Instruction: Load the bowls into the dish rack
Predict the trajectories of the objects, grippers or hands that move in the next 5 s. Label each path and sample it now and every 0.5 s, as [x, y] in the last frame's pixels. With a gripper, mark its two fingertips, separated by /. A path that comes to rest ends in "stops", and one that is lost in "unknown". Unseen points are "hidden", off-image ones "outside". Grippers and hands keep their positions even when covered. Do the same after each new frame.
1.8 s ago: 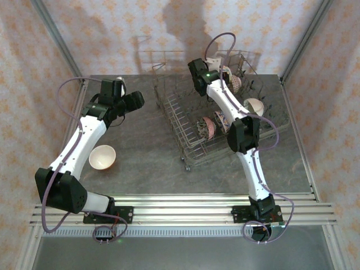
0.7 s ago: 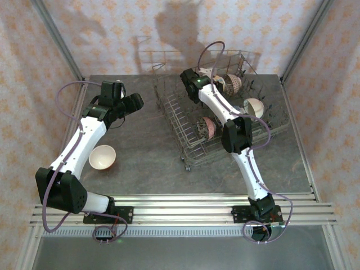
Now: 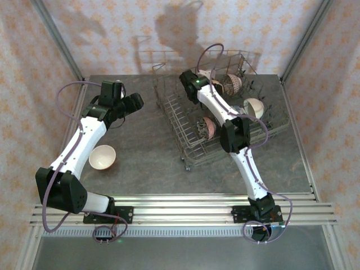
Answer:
orange bowl with white inside: [102, 157] [102, 157] [102, 157] [102, 157] [102, 157] [102, 157] [102, 157] [107, 148] [124, 88] [152, 69] [157, 65]
robot's left gripper: [125, 107]/[139, 101] [123, 108]/[137, 101] [122, 111]/[136, 104] [109, 124]/[123, 114] [99, 146]/[112, 136] [105, 150]/[115, 144] [111, 152]/[113, 150] [116, 138]/[116, 138] [127, 73]/[128, 72] [155, 53]/[155, 52] [159, 50]/[160, 49]
robot's right gripper: [218, 90]/[221, 90] [214, 91]/[223, 89] [210, 86]/[227, 83] [210, 86]/[230, 83] [210, 93]/[230, 90] [214, 96]/[234, 93] [217, 96]/[236, 93] [213, 92]/[233, 89] [194, 74]/[211, 71] [168, 75]/[181, 71] [168, 74]/[178, 71]

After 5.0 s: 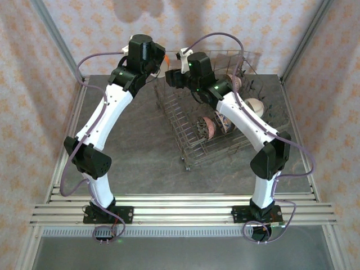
orange bowl with white inside: [157, 65] [161, 66] [165, 66] [173, 66] [181, 64] hidden hidden [203, 78] [205, 80] [203, 84] [202, 88]
robot's left gripper: [159, 50]/[160, 49] [164, 51]/[165, 50] [166, 52]/[166, 51] [175, 58]/[177, 53] [173, 59]/[182, 46] [166, 47]/[174, 33] [133, 63]/[141, 52] [129, 96]/[136, 87] [133, 99]/[140, 90] [135, 100]/[142, 91] [138, 102]/[144, 93]
robot's right gripper: [168, 74]/[178, 71] [167, 71]/[175, 69] [173, 69]/[175, 68] [184, 68]/[185, 68] [194, 61]/[194, 61] [203, 70]/[203, 70] [208, 71]/[209, 71] [211, 78]/[211, 78] [211, 81]/[211, 81] [210, 84]/[210, 84] [207, 87]/[208, 87]

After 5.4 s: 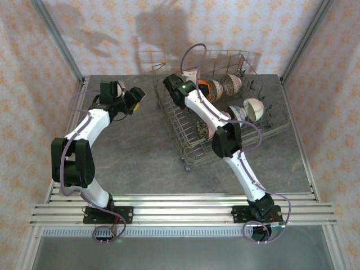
orange bowl with white inside: [201, 91] [199, 93] [198, 96] [198, 97] [198, 97] [198, 96] [187, 94] [182, 90] [182, 88] stops
yellow floral bowl: [213, 91] [213, 91] [213, 91] hidden hidden hidden [197, 92] [197, 89] stops
wire dish rack: [218, 110] [218, 110] [218, 110] [218, 110] [218, 110] [218, 110] [204, 108] [195, 104] [192, 102] stops
pink patterned bowl: [206, 128] [206, 128] [206, 128] [206, 128] [206, 128] [206, 128] [189, 127] [178, 123] [175, 119] stops
blue and red patterned bowl: [223, 121] [223, 121] [223, 121] [223, 121] [223, 121] [223, 121] [206, 123] [195, 120] [192, 117] stops
blue and white bowl: [237, 117] [237, 117] [237, 117] hidden hidden [237, 117] [221, 119] [210, 118] [207, 117] stops
plain cream bowl: [254, 109] [254, 109] [254, 109] [254, 109] [254, 109] [254, 109] [240, 113] [231, 115] [228, 114] stops
brown lattice-patterned bowl: [232, 84] [232, 84] [232, 84] [232, 84] [232, 84] [232, 84] hidden [218, 86] stops
robot's left gripper: [138, 104]/[144, 95] [140, 106]/[147, 97] [150, 101]/[159, 95] [163, 106]/[171, 102] [170, 105]/[174, 103] [172, 103]/[172, 103] [149, 100]/[149, 100] [142, 90]/[142, 90] [132, 82]/[140, 80] [99, 77]/[121, 73] [93, 130]/[112, 123]
robot's right gripper: [204, 89]/[207, 88] [199, 93]/[207, 92] [200, 89]/[212, 87] [207, 85]/[221, 83] [212, 86]/[225, 84] [215, 85]/[229, 83] [221, 82]/[235, 81] [230, 81]/[245, 82] [242, 84]/[257, 86] [278, 98]/[293, 106] [259, 126]/[276, 134]

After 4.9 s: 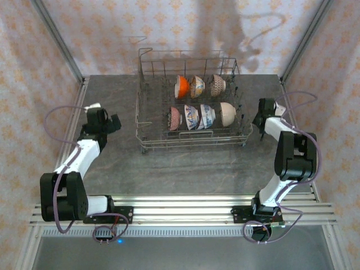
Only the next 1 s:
robot's left gripper: [93, 125]/[112, 118] [101, 129]/[120, 124] [102, 128]/[122, 124]
robot's right gripper: [263, 121]/[280, 130] [246, 132]/[265, 137] [247, 126]/[265, 131]

